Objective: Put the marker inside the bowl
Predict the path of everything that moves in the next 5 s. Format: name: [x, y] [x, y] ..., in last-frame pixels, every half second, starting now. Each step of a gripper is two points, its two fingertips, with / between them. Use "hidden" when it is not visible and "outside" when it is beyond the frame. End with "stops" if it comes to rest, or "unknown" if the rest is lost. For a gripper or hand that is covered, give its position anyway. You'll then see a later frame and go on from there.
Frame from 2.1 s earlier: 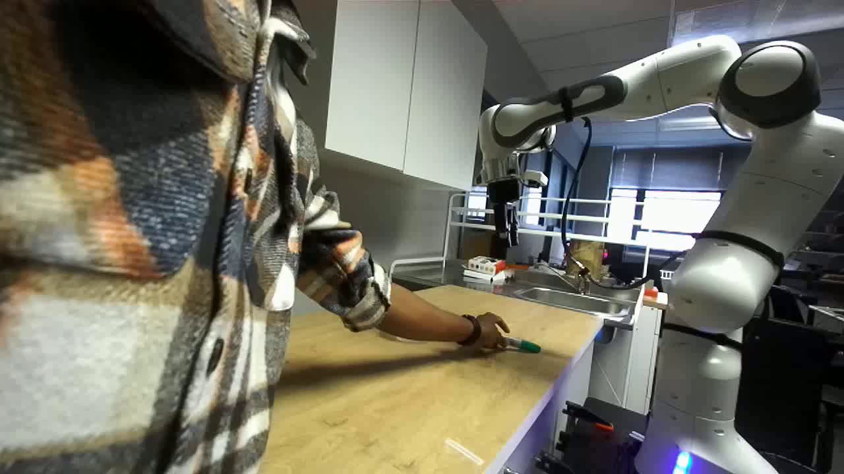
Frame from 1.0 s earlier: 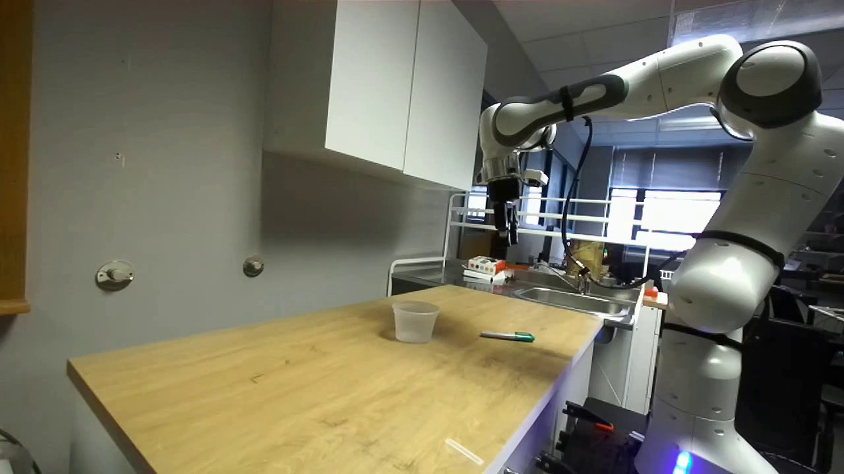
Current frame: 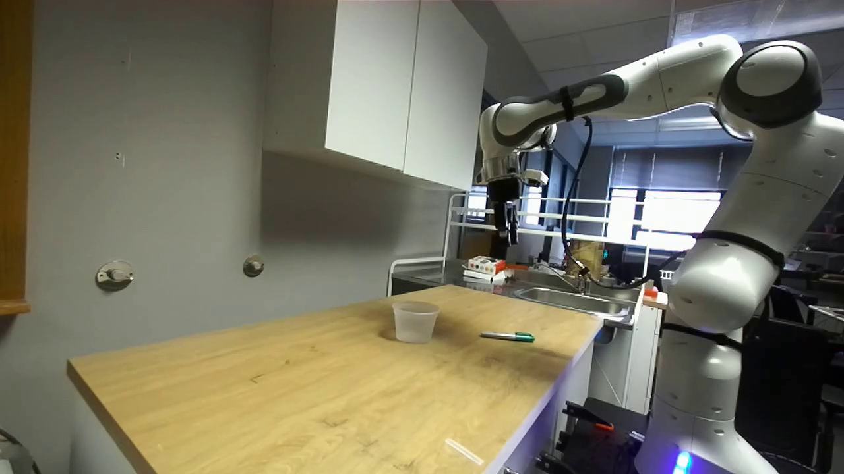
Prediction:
gripper: [513, 243]/[505, 246] [513, 243]/[505, 246] [513, 243]/[505, 246] [513, 243]/[505, 246] [513, 243]/[505, 246] [513, 243]/[505, 246] [513, 243]/[505, 246] [513, 243]/[505, 246] [513, 244]/[506, 247] [511, 251]/[504, 254] [505, 267]/[501, 269]

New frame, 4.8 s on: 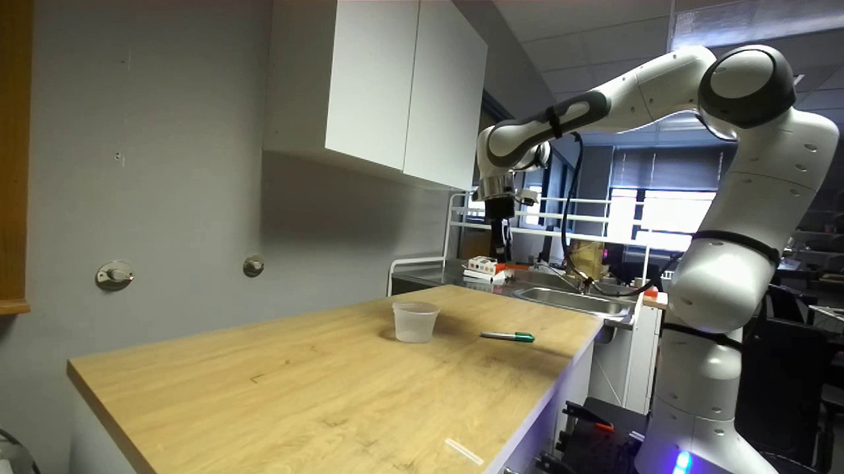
green-capped marker: [508, 336] [508, 336] [508, 336] [508, 336] [508, 336] [508, 336] [509, 338] [506, 332] [500, 315] [479, 286] [448, 256]
gripper: [507, 259]/[502, 262] [504, 280]/[502, 281] [506, 303]/[505, 303] [507, 320]/[506, 321] [509, 326]/[507, 328] [509, 331]/[508, 333] [510, 336]/[510, 337] [508, 333]/[508, 334] [504, 320]/[503, 320] [489, 283]/[486, 283] [452, 255]/[449, 255]

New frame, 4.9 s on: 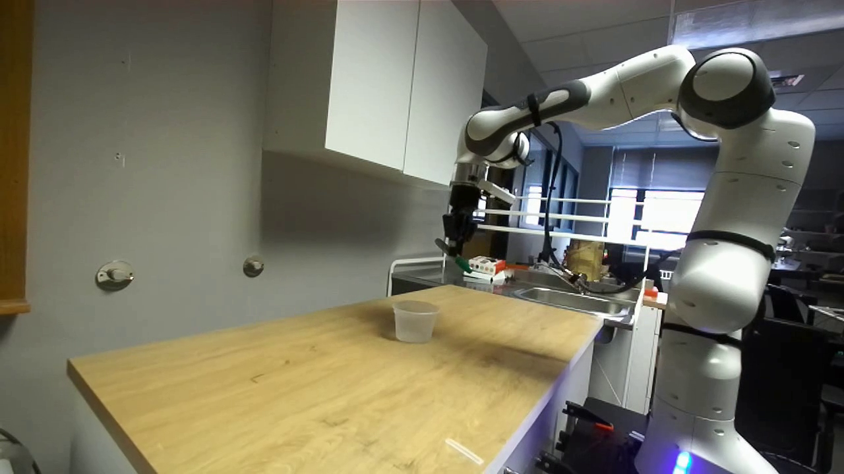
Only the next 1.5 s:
green-capped marker: [452, 255] [420, 263] [401, 280] [403, 287]
gripper: [457, 256]/[453, 256] [425, 262]/[420, 262] [405, 280]/[401, 280] [407, 287]/[402, 287]

